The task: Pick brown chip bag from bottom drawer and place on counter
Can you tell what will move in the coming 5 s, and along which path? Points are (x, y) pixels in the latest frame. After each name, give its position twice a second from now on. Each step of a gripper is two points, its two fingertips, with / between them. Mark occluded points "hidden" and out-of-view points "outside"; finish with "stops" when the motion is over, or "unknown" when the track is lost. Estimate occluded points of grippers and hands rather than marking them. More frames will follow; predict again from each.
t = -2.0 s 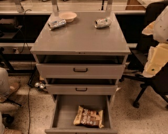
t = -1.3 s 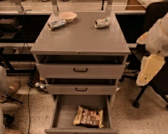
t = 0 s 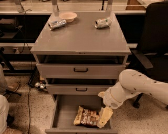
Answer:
brown chip bag: (88, 117) (88, 117) (88, 117) (88, 117) (88, 117) (88, 117) (88, 117) (89, 117) (89, 117) (92, 116) (95, 115)
robot gripper: (99, 126)/(98, 95) (99, 126)/(99, 96) (98, 121)/(102, 96) (97, 119)/(102, 98) (95, 120)/(101, 101) (94, 120)/(99, 102) (92, 121)/(98, 104) (91, 123)/(96, 107) (89, 124)/(94, 109) (93, 119)/(96, 109) (96, 115)/(98, 109)

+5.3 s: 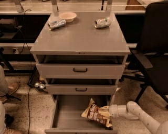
brown chip bag: (97, 114) (99, 113) (100, 113) (102, 111) (108, 107) (108, 106) (115, 98) (124, 87) (126, 82) (125, 77) (123, 65)
robot gripper: (98, 112)/(99, 109) (100, 111)/(101, 109) (102, 111)/(102, 108) (105, 110)/(105, 107) (109, 105)/(110, 102) (110, 104)/(110, 101) (118, 96)/(119, 94) (129, 86)/(130, 82) (132, 82)/(134, 78) (132, 77)/(133, 72) (130, 64)/(132, 60)

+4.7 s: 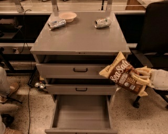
brown chip bag: (124, 75) (122, 59) (118, 45) (116, 37) (115, 35) (110, 30) (106, 25) (104, 23) (102, 24) (102, 28) (102, 32)
robot gripper: (132, 75)/(133, 71) (129, 58)/(131, 54) (126, 45)/(127, 40) (123, 37)/(124, 32) (122, 34)/(123, 30) (115, 29)/(117, 24) (109, 24)/(110, 19) (107, 22)/(108, 16) (104, 21)/(106, 16) (106, 28)/(106, 10) (107, 35)/(107, 4)

